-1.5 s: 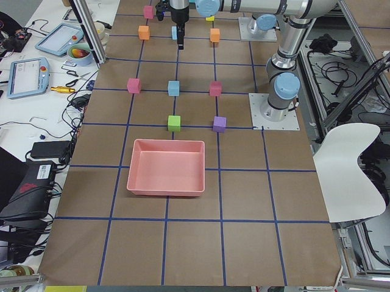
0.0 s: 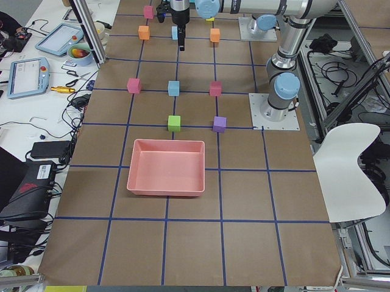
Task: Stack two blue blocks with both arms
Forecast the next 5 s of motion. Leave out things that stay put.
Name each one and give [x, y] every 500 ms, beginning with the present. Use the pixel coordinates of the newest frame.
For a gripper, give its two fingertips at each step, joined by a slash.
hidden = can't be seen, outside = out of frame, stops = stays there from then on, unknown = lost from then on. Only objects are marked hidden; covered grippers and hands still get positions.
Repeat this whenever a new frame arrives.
light blue block: [174, 88] [174, 88] [174, 88] [174, 88] [174, 88] [174, 88] [174, 88] [172, 87] [175, 81] [179, 73] [184, 64]
light blue block: [177, 33] hidden hidden hidden hidden hidden [175, 35] hidden hidden hidden [194, 59]
left gripper: [182, 50]/[182, 45] [178, 61]/[178, 55] [174, 71]/[175, 66] [171, 82]/[172, 75] [172, 89]/[173, 82] [173, 91]/[173, 84] [175, 93]/[174, 86] [174, 92]/[173, 85] [176, 86]/[175, 79] [180, 77]/[180, 71] [185, 68]/[184, 62]
right gripper: outside outside outside [173, 19]/[173, 14] [174, 29]/[174, 24] [173, 33]/[174, 28] [172, 37]/[173, 32] [182, 46]/[182, 42] [188, 48]/[188, 43] [192, 45]/[192, 40] [196, 42]/[196, 37]

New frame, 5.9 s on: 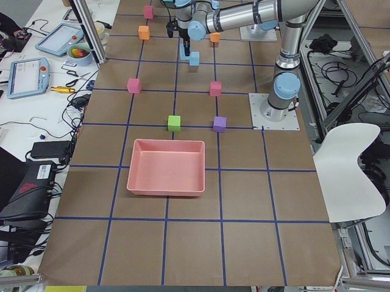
light blue block: [185, 52] [188, 49] [191, 46] [192, 49] [194, 51] stops
left gripper: [187, 56]/[186, 50] [190, 53]/[189, 47] [192, 50]/[191, 45] [194, 52]/[193, 47] [195, 54]/[194, 48] [194, 52]/[193, 46] [188, 50]/[188, 44] [179, 49]/[180, 43] [175, 49]/[176, 43] stops

